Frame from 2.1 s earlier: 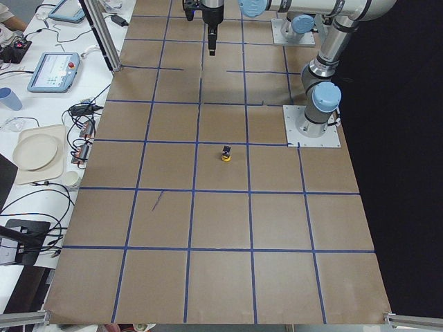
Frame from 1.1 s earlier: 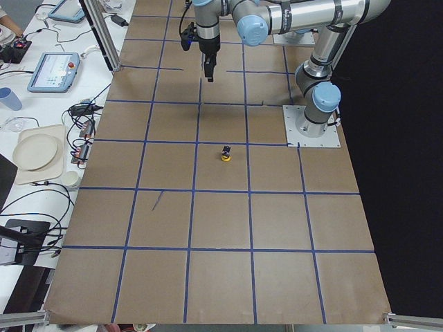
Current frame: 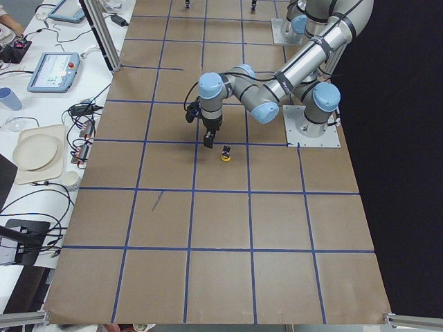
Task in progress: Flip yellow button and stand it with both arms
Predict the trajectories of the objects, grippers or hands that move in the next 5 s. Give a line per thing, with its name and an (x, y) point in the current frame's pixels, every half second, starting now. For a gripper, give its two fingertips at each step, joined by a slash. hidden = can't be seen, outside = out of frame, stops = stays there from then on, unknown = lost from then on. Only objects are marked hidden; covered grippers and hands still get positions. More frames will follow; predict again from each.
yellow button with black body: (226, 154) (226, 154) (226, 154) (226, 154) (226, 154) (226, 154) (225, 141) hidden hidden hidden hidden
robot gripper: (208, 147)/(210, 140) (214, 153)/(217, 145) (219, 159)/(223, 151) (222, 159)/(226, 152) (223, 157)/(226, 151) (224, 155)/(226, 151) (224, 143)/(226, 139) (222, 108)/(223, 104) (222, 71)/(222, 55) (223, 42)/(223, 15) (222, 21)/(222, 9)

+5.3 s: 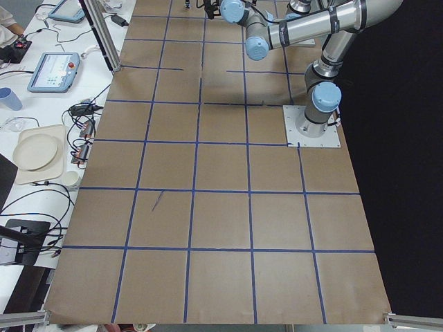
robot gripper: (221, 10)/(221, 6) (223, 9)/(223, 5) (224, 8)/(224, 4) (224, 8)/(224, 4) (224, 8)/(224, 4) (224, 8)/(224, 4) (224, 9)/(224, 5) (224, 9)/(224, 4) (223, 10)/(223, 3) (215, 23)/(214, 15) (208, 35)/(206, 27)

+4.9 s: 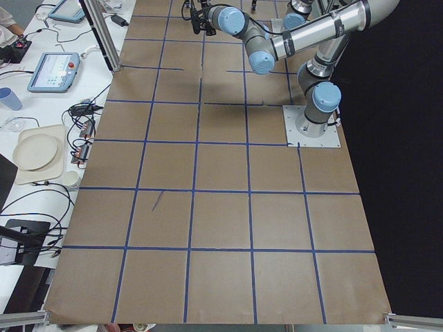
robot gripper: (208, 33)/(206, 25) (205, 41)/(204, 34) (202, 48)/(202, 43) (201, 51)/(202, 47) (204, 50)/(205, 46) (207, 49)/(208, 45) (208, 50)/(208, 45) (208, 52)/(208, 47) (208, 54)/(208, 49) (211, 55)/(211, 50) (211, 55)/(211, 50)

